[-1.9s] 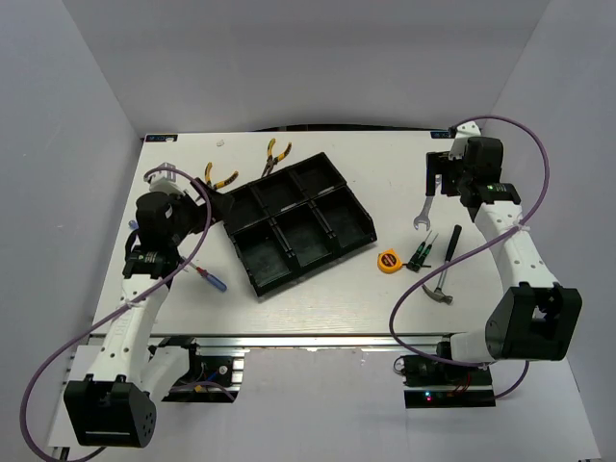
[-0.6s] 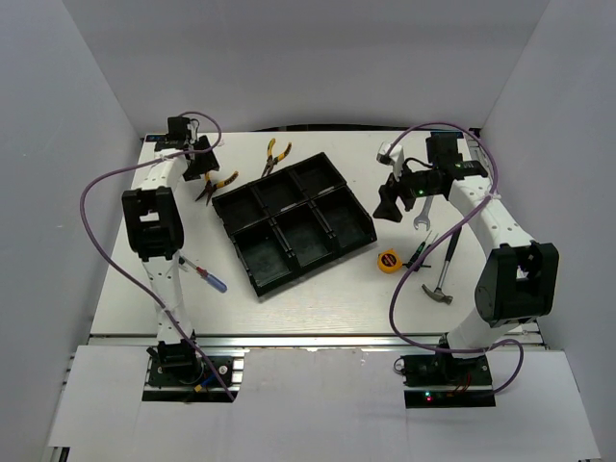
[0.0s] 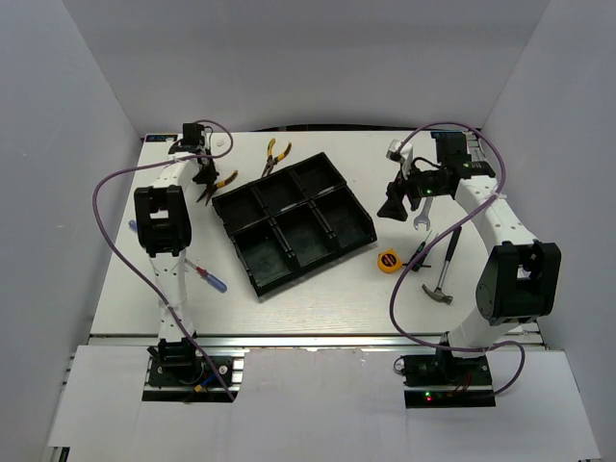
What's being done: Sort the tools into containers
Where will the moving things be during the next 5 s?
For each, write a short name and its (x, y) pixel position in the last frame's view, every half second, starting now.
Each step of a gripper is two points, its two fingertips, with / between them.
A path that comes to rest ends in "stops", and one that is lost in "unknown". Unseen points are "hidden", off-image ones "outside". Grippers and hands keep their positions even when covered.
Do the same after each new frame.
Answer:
yellow-handled long-nose pliers: (217, 184) (209, 184) (199, 155) (228, 172) (244, 187) (247, 197) (243, 202) (242, 205) stops
robot's left gripper: (208, 182)/(211, 181) (198, 181)/(201, 180) (188, 149)/(191, 147) (222, 176)/(224, 174) (241, 189)/(243, 187) (239, 198)/(249, 189) (239, 187)/(254, 176) (265, 150)/(281, 145) (257, 152)/(272, 150) (261, 153)/(272, 152) (260, 156)/(269, 156)
robot's right gripper: (377, 213)/(387, 194) (379, 217)/(389, 198) (381, 221)/(391, 201) (387, 223)/(397, 204) (391, 226)/(402, 207) (393, 225)/(404, 206) (397, 225)/(409, 205) (397, 225)/(409, 206) (400, 228)/(412, 210) stops

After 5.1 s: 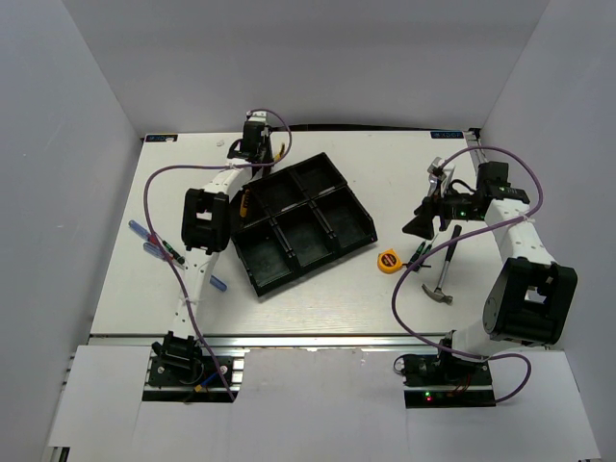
yellow-handled pliers: (272, 160) (263, 161) (254, 155) (249, 138) (248, 167) (250, 181) (247, 194) (244, 199) stops
robot's left gripper: (261, 157)/(267, 156) (256, 157)/(258, 156) (247, 152)/(249, 150) (243, 131)/(245, 129) (242, 164)/(244, 163) (243, 179)/(246, 177) (238, 189)/(246, 184) (229, 180)/(245, 171) (200, 193)/(220, 180) (192, 218)/(213, 202) (191, 220)/(212, 204)
robot's right gripper: (403, 229)/(415, 212) (404, 229)/(416, 212) (404, 229)/(416, 213) (404, 231)/(415, 214) (404, 234)/(415, 217) (404, 236)/(416, 218) (404, 238)/(416, 219) (406, 238)/(418, 220) (404, 241)/(420, 225) (383, 263)/(407, 249) (377, 268)/(400, 258)

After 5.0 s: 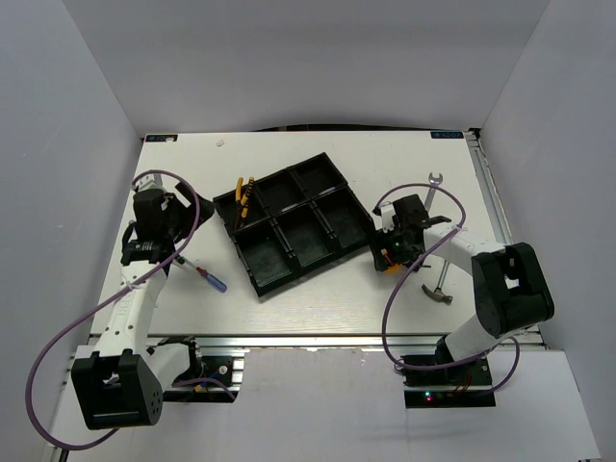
orange tape measure: (390, 261) (393, 261) (396, 253) (350, 191) (296, 191) (279, 194) stops
blue and red screwdriver: (206, 275) (206, 275) (206, 275) (206, 275) (206, 275) (206, 275) (206, 275) (206, 275) (207, 272) (209, 264) (259, 211)
small black and green screwdriver: (419, 250) (419, 250) (416, 250) (405, 247) (399, 234) stops
small black and green screwdriver: (425, 254) (425, 254) (425, 258) (438, 265) hidden hidden (438, 265) stops
robot's left gripper: (192, 220)/(212, 204) (192, 225)/(212, 208) (191, 225)/(211, 209) (190, 227)/(210, 210) (190, 236)/(209, 217) (194, 247)/(210, 227) (200, 267)/(208, 253) (198, 279)/(210, 263) (202, 276)/(209, 268) (205, 262)/(209, 258) (235, 191)/(240, 188)
robot's right gripper: (377, 268)/(400, 258) (379, 267)/(396, 259) (385, 261)/(400, 250) (335, 196)/(347, 182) (282, 198)/(292, 185) (277, 202)/(291, 183) (325, 211)/(331, 186) (359, 224)/(368, 202) (368, 222)/(379, 200) (372, 220)/(384, 199) (377, 220)/(389, 199)

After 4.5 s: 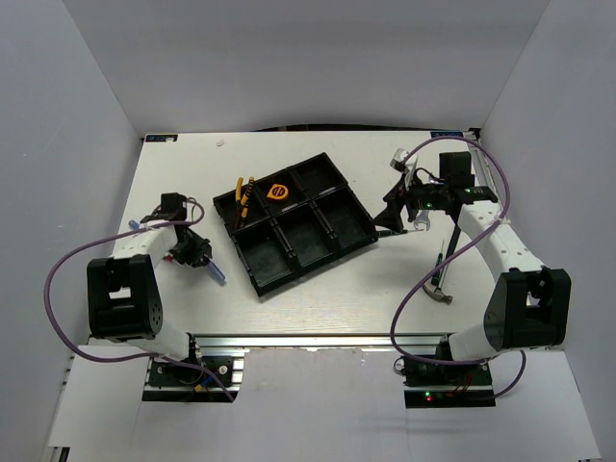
blue and red screwdriver: (209, 264) (261, 209) (313, 154) (315, 158) (317, 173) stops
robot's left gripper: (205, 262)/(209, 258) (235, 191)/(240, 187) (314, 151)/(319, 150) (315, 155)/(320, 154) (310, 167)/(322, 165) (269, 152)/(283, 149) (167, 229)/(175, 220) (150, 234)/(159, 224) (142, 236)/(151, 224) (138, 235)/(146, 225) (143, 229)/(145, 225)
robot's right gripper: (372, 220)/(384, 199) (377, 220)/(389, 199) (382, 221)/(395, 200) (387, 224)/(400, 204) (389, 223)/(403, 204) (389, 226)/(402, 205) (387, 229)/(399, 209) (387, 232)/(399, 211) (387, 233)/(397, 214) (387, 228)/(398, 209) (388, 225)/(400, 206)

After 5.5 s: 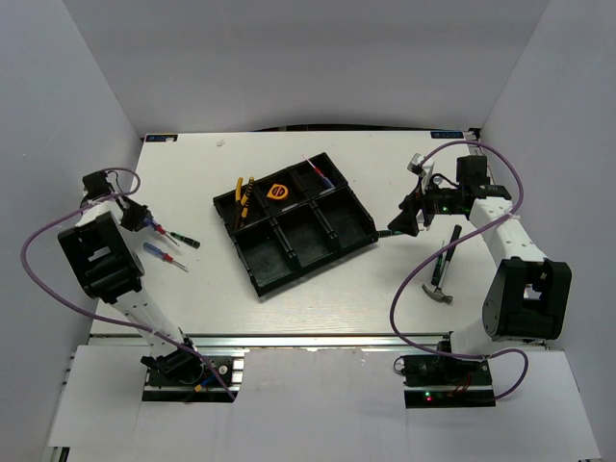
blue and red screwdriver: (158, 228) (228, 192) (307, 172) (318, 173) (315, 180) stops
blue and red screwdriver: (164, 256) (164, 256) (164, 256) (164, 256) (164, 256) (164, 256) (164, 256) (164, 256) (164, 250) (193, 215) (304, 168)
robot's left gripper: (148, 221)/(151, 217) (214, 180)/(217, 177) (319, 147)/(322, 145) (315, 165)/(319, 162) (311, 165)/(318, 160) (272, 157)/(282, 152) (172, 244)/(182, 230) (160, 260)/(170, 246) (156, 247)/(159, 244) (188, 216)/(191, 212) (301, 161)/(304, 159)

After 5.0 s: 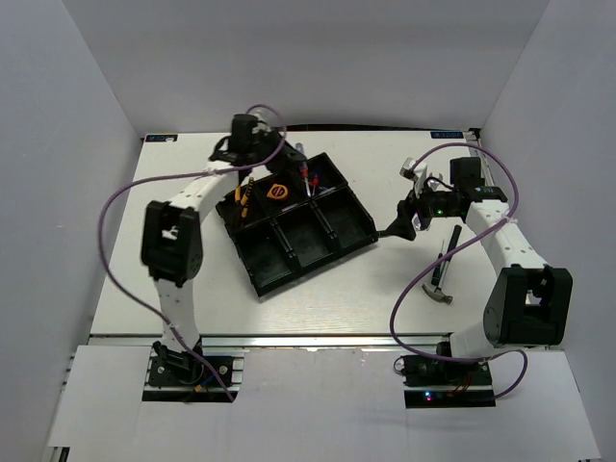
blue and red screwdriver: (303, 167) (324, 175) (324, 177) (322, 180) stops
small black and green screwdriver: (398, 232) (398, 232) (398, 232) (398, 232) (398, 232) (398, 232) (398, 232) (398, 235) (406, 244) (375, 221) (354, 214)
robot's left gripper: (301, 161)/(304, 159) (322, 170)/(325, 168) (319, 173)/(325, 168) (315, 165)/(322, 160) (208, 168)/(223, 158) (184, 224)/(196, 210) (182, 231)/(194, 216) (181, 234)/(193, 219) (178, 239)/(190, 223) (176, 242)/(187, 225) (175, 244)/(186, 227)
robot's right gripper: (386, 230)/(398, 210) (387, 232)/(399, 211) (387, 232)/(399, 211) (389, 228)/(403, 208) (398, 231)/(412, 212) (402, 242)/(402, 216) (392, 246)/(389, 223) (392, 240)/(391, 235) (403, 247)/(402, 243) (363, 220)/(363, 216) (341, 208)/(345, 205)

